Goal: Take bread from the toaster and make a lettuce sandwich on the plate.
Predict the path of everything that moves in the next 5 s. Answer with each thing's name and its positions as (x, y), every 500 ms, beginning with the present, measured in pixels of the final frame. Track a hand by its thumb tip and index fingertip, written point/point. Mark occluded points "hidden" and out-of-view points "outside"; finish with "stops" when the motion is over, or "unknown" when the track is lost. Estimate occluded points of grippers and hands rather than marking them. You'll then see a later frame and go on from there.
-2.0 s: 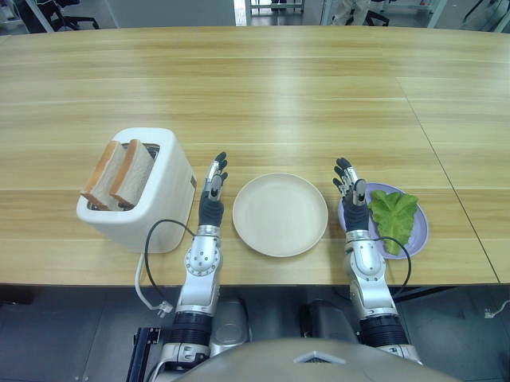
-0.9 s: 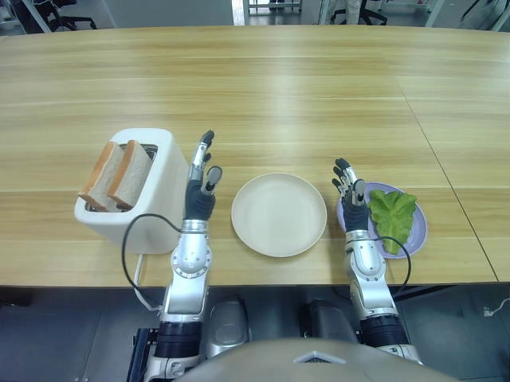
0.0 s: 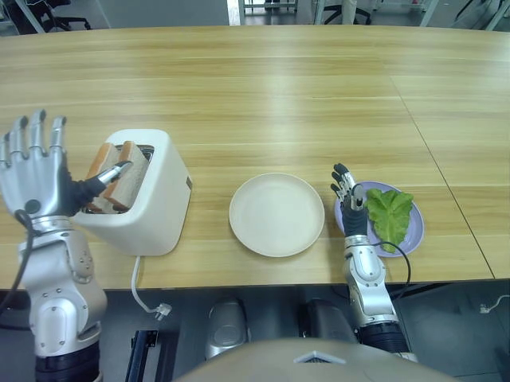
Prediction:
slice of white bread: (108, 180) (108, 180) (108, 180) (108, 180) (105, 173) (93, 150) (88, 116) (141, 126) (236, 183) (286, 209) (286, 196)
left robot hand: (129, 164)/(61, 119) (97, 175)/(33, 145) (120, 185)/(68, 159) (108, 186)/(79, 171) (101, 175)/(80, 163) (87, 148)/(63, 136) (73, 114)/(44, 101) (121, 120)/(98, 108) (217, 168)/(206, 158) (270, 191)/(264, 182) (272, 179)/(265, 169)
right robot hand: (359, 187)/(339, 166) (363, 190)/(343, 168) (367, 191)/(347, 169) (369, 190)/(348, 168) (369, 190)/(348, 168) (368, 190)/(347, 167) (366, 189)/(345, 166) (365, 185)/(343, 161) (367, 177)/(343, 147) (359, 180)/(334, 146) (355, 181)/(328, 149)

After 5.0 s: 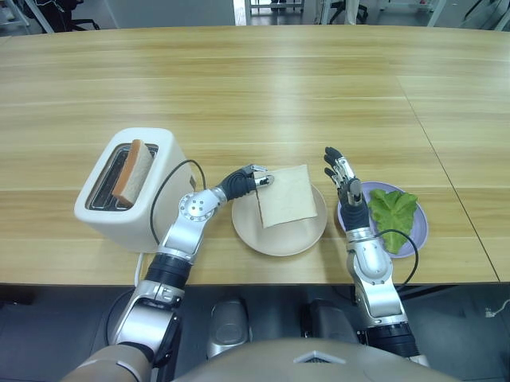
slice of white bread: (286, 196) (283, 203) (286, 213) stops
left robot hand: (272, 179)/(265, 169) (272, 185)/(265, 177) (267, 170)/(265, 161) (250, 173)/(245, 157) (232, 176)/(224, 154) (215, 179)/(203, 150) (215, 182)/(203, 153) (215, 185)/(202, 156) (214, 188)/(201, 158) (212, 188)/(200, 159) (211, 191)/(198, 162)
right robot hand: (355, 181)/(328, 149) (357, 181)/(330, 150) (357, 181)/(329, 150) (366, 186)/(356, 153) (375, 191)/(382, 155) (384, 196)/(409, 158) (375, 207)/(397, 172) (366, 217)/(386, 185) (359, 225)/(377, 195) (358, 219)/(375, 193) (368, 214)/(388, 185)

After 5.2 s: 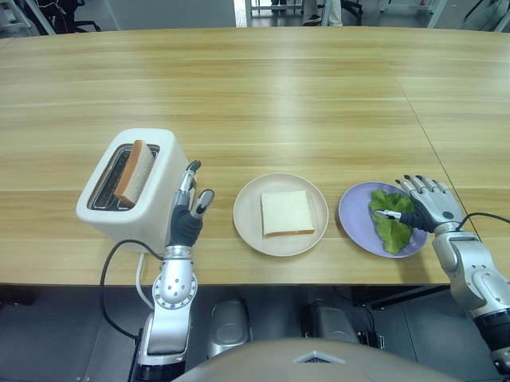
green lettuce leaf: (392, 218) (392, 218) (392, 219) (389, 214) (383, 202) (378, 190) (357, 194) (333, 197) (322, 183) (313, 190) (295, 204)
purple plate: (382, 220) (382, 220) (382, 220) (384, 221) (386, 224) (389, 228) stops
left robot hand: (210, 193)/(198, 163) (198, 194)/(187, 163) (197, 196)/(185, 164) (197, 196)/(186, 164) (200, 195)/(189, 164) (204, 194)/(193, 163) (212, 188)/(202, 157) (223, 182)/(213, 151) (231, 180)/(222, 150) (234, 176)/(226, 146) (239, 172)/(233, 141)
right robot hand: (376, 213)/(398, 181) (370, 220)/(389, 190) (365, 226)/(381, 199) (365, 224)/(377, 200) (371, 209)/(379, 188) (377, 195)/(380, 177) (358, 195)/(357, 179) (332, 196)/(330, 180) (325, 183)/(324, 167) (313, 189)/(311, 174) (291, 202)/(289, 187)

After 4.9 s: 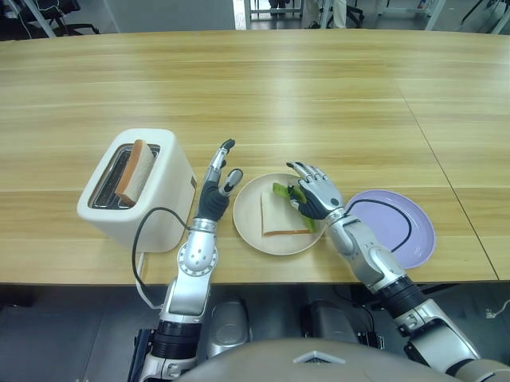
slice of white bread: (135, 177) (135, 177) (135, 177) (135, 177) (135, 177) (135, 177) (132, 177) (126, 166) (116, 148) (141, 142) (219, 154)
green lettuce leaf: (297, 204) (288, 206) (279, 208) stops
left robot hand: (238, 172)/(232, 142) (244, 170)/(239, 140) (250, 169)/(245, 139) (220, 171)/(198, 140) (189, 173)/(150, 140) (159, 175)/(102, 141) (140, 183)/(106, 161) (125, 174)/(100, 156) (112, 153)/(86, 136) (133, 143)/(110, 127) (204, 151)/(191, 135)
right robot hand: (293, 202)/(290, 189) (284, 200)/(284, 181) (276, 198)/(278, 174) (307, 192)/(300, 171) (337, 185)/(321, 168) (368, 178)/(343, 166) (371, 178)/(345, 166) (371, 178)/(345, 166) (370, 178)/(345, 166) (369, 176)/(345, 162) (369, 172)/(346, 152)

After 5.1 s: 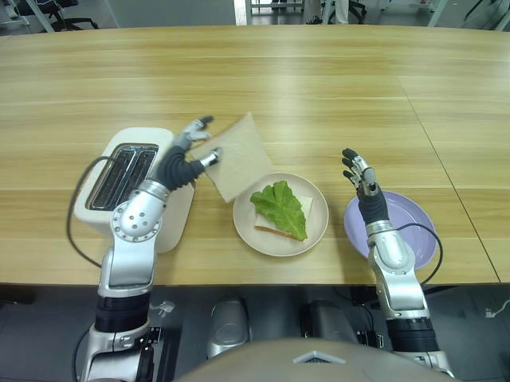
slice of white bread: (283, 214) (283, 214) (283, 214) (283, 214) (283, 214) (285, 215) (288, 216) (287, 218) (285, 222) (282, 224) (281, 225)
slice of white bread: (234, 157) (280, 202) (284, 196) (288, 189) (290, 194) (295, 196) (297, 196) (291, 202) (287, 206) (284, 210) (282, 212)
green lettuce leaf: (279, 208) (279, 208) (279, 208) (279, 208) (279, 209) (282, 210) (284, 211) (282, 214) (279, 217) (277, 220) (277, 221)
left robot hand: (218, 152)/(207, 136) (265, 188)/(261, 176) (272, 181)/(268, 171) (280, 171)/(277, 158) (282, 177)/(279, 165) (287, 179)/(281, 171) (286, 178)/(280, 173) (282, 184)/(277, 178) (282, 176)/(277, 181) (284, 160)/(280, 169) (280, 133)/(278, 132)
right robot hand: (369, 171)/(347, 150) (342, 187)/(339, 147) (311, 224)/(307, 174) (296, 241)/(285, 189) (291, 244)/(282, 193) (288, 238)/(281, 187) (286, 242)/(277, 192) (285, 252)/(276, 204) (284, 258)/(275, 213) (284, 265)/(273, 220) (284, 265)/(273, 221)

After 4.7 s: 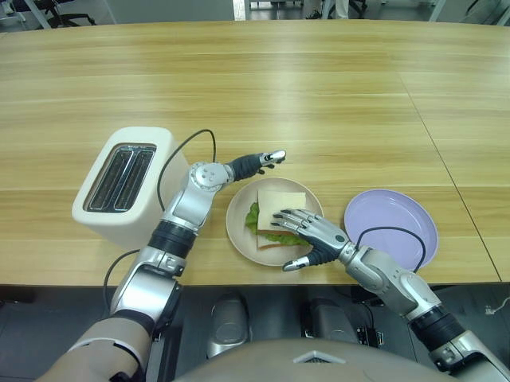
slice of white bread: (281, 225) (281, 225) (281, 225) (281, 225) (281, 225) (281, 225) (281, 219) (281, 208) (275, 191) (277, 172) (279, 163)
slice of white bread: (282, 212) (282, 212) (282, 212) (282, 212) (282, 212) (282, 212) (282, 206) (282, 198) (276, 180) (278, 162) (280, 154)
green lettuce leaf: (277, 221) (277, 221) (277, 221) (277, 221) (277, 221) (277, 221) (276, 215) (276, 206) (272, 188) (274, 169) (275, 161)
beige plate: (274, 222) (274, 222) (274, 222) (274, 222) (274, 222) (274, 222) (274, 216) (274, 207) (269, 189) (271, 171) (272, 162)
left robot hand: (284, 154)/(282, 160) (277, 119)/(276, 114) (243, 144)/(248, 119) (234, 182)/(242, 153) (242, 229)/(249, 206) (250, 276)/(257, 259) (259, 281)/(265, 268) (269, 258)/(274, 248) (277, 233)/(281, 224) (282, 210)/(285, 202) (281, 198)/(284, 191)
right robot hand: (284, 268)/(272, 224) (284, 263)/(273, 220) (311, 223)/(298, 178) (316, 220)/(303, 182) (306, 241)/(297, 215) (296, 263)/(290, 249) (290, 261)/(285, 253) (286, 243)/(281, 237) (289, 215)/(285, 210) (291, 192)/(287, 188) (293, 183)/(289, 179)

